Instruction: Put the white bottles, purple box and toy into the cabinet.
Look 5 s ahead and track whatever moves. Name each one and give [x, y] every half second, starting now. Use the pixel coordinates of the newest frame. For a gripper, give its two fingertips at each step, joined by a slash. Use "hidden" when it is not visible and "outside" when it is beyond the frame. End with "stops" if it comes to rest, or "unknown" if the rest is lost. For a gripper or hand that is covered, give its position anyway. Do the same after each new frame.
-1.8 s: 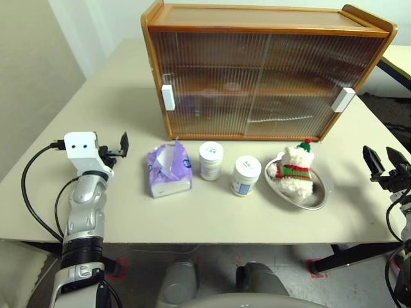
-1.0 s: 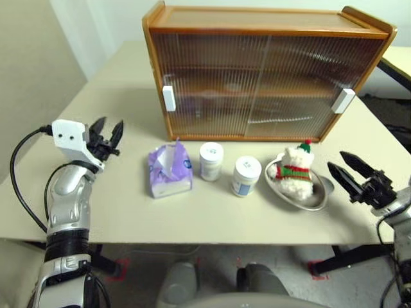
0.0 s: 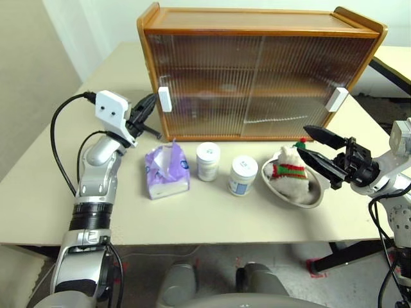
ribbed glass sliding door: [206, 86] [206, 86] [206, 86] [220, 86] [245, 86] [251, 85] [249, 85] [251, 85] [263, 84] [272, 84] [268, 83]
purple tissue pack: [168, 172] [168, 172] [168, 172] [168, 172] [168, 172] [162, 174] [159, 175] [160, 175] [160, 175] [159, 175] [156, 176]
white bottle: [207, 161] [207, 161] [207, 161] [207, 161] [207, 161] [202, 162] [199, 163] [200, 162] [200, 162] [199, 163] [196, 163]
white bottle: [243, 175] [243, 175] [243, 175] [243, 175] [243, 175] [238, 175] [235, 175] stops
left gripper: [153, 94]/[157, 95] [153, 93]/[156, 95] [152, 93]/[156, 94] [171, 96]/[174, 97] [197, 97]/[200, 98] [220, 99]/[222, 101] [221, 99]/[223, 100] [208, 94]/[211, 95] [215, 95]/[217, 97] [217, 98]/[220, 99] [173, 98]/[184, 105]
right gripper: [297, 148]/[303, 127] [295, 150]/[301, 129] [293, 152]/[299, 130] [293, 152]/[299, 131] [291, 154]/[298, 132] [291, 155]/[298, 133] stops

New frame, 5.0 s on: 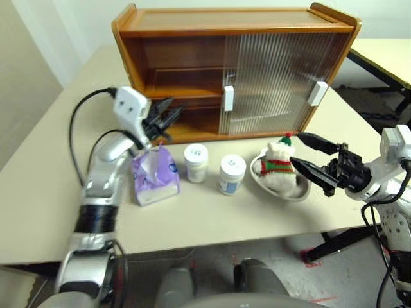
ribbed glass sliding door: [268, 83] [274, 84] [275, 84] stops
purple tissue pack: [156, 176] [159, 175] [161, 174] [153, 154] [163, 128] [180, 107] [190, 84] [193, 74] [195, 70] [196, 68] [197, 67]
left gripper: [173, 98]/[184, 105] [139, 147]/[156, 149] [143, 170]/[155, 169] [143, 153]/[148, 152] [151, 127]/[155, 127] [170, 108]/[174, 108] [179, 87]/[183, 87] [183, 76]/[187, 77] [185, 70]/[190, 69] [187, 65]/[193, 62] [191, 72]/[196, 71]
right gripper: [290, 157]/[297, 134] [282, 155]/[288, 133] [276, 156]/[283, 134] [275, 156]/[281, 134] [278, 153]/[284, 131] [284, 146]/[290, 122] [283, 144]/[291, 120] [279, 145]/[289, 121] [279, 146]/[289, 122] stops

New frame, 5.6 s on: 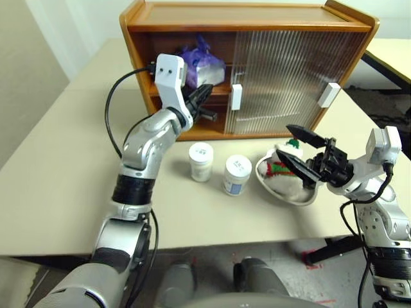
purple tissue pack: [198, 67] [187, 65] [184, 65] [185, 65] [183, 66] [182, 66] [185, 67] [183, 66] stops
white bottle: [200, 162] [200, 162] [200, 162] [200, 162] [200, 162] [200, 162] [202, 162] [198, 146] [196, 127] [194, 117] [195, 113]
left gripper: [209, 84]/[213, 85] [187, 77]/[191, 78] [184, 77]/[188, 78] [167, 121]/[183, 136] [178, 152]/[193, 174] [191, 166]/[204, 187] [196, 165]/[210, 179] [193, 148]/[208, 160] [189, 130]/[207, 139] [186, 121]/[205, 128] [187, 117]/[206, 123]

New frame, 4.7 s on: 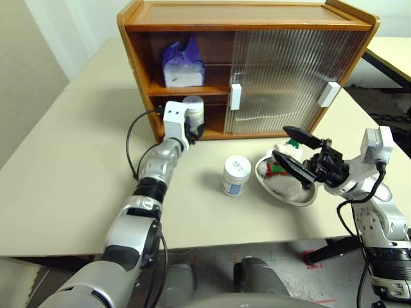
white bottle: [193, 114] [197, 113] [203, 113] [205, 113] [205, 113] [209, 113] [214, 112] [215, 112] [211, 111] stops
left gripper: [185, 118]/[204, 124] [188, 117]/[208, 123] [186, 118]/[211, 125] [178, 117]/[194, 120] [178, 115]/[183, 116] [185, 113]/[190, 114] [196, 110]/[200, 112] [199, 113]/[204, 115] [193, 122]/[204, 129] [202, 155]/[211, 180] [225, 171]/[233, 198]
right gripper: [272, 150]/[283, 127] [272, 152]/[282, 128] [271, 152]/[281, 128] [269, 153]/[278, 128] [268, 155]/[277, 130] stops

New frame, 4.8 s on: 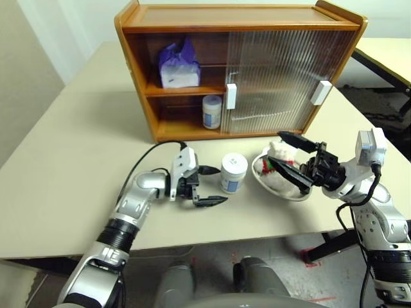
white bottle: [233, 173] [233, 173] [216, 151] [200, 130] [187, 115] [185, 112] [186, 113] [187, 113] [186, 113] stops
left gripper: [221, 171]/[228, 198] [230, 172]/[240, 196] [211, 152]/[224, 170] [192, 133]/[209, 143] [179, 119]/[198, 125] [175, 117]/[195, 122] [173, 121]/[195, 126] [170, 126]/[195, 130] [185, 120]/[206, 124] [209, 106]/[221, 109] [232, 92]/[236, 94]

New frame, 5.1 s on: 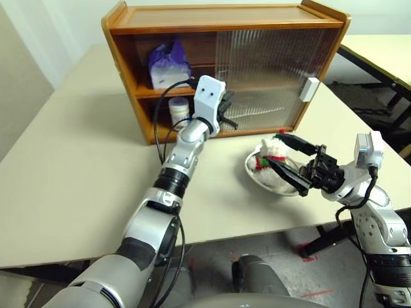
ribbed glass sliding door: [259, 80] [225, 82] [193, 85] [181, 84] [185, 83] [195, 82] stops
purple tissue pack: [170, 67] [165, 68] [167, 68] [171, 67] [173, 66] [180, 65] stops
white bottle: [203, 112] [198, 113] [200, 114] [203, 113] [205, 112] [213, 113] stops
white bottle: [180, 114] [175, 116] [177, 116] [180, 115] [181, 114] [188, 114] stops
left gripper: [229, 91]/[233, 92] [201, 90]/[205, 90] [170, 90]/[174, 91] [156, 98]/[167, 102] [158, 109]/[181, 121] [160, 136]/[179, 155] [167, 145]/[184, 170] [173, 144]/[189, 171] [171, 147]/[186, 173] stops
right gripper: [265, 158]/[276, 135] [265, 159]/[276, 135] [265, 158]/[276, 133] [272, 150]/[280, 131] [283, 138]/[289, 127] [319, 108]/[320, 106] [346, 93]/[348, 91] [333, 92]/[335, 90] [330, 95]/[332, 93] [342, 96]/[344, 94] [338, 96]/[340, 94]

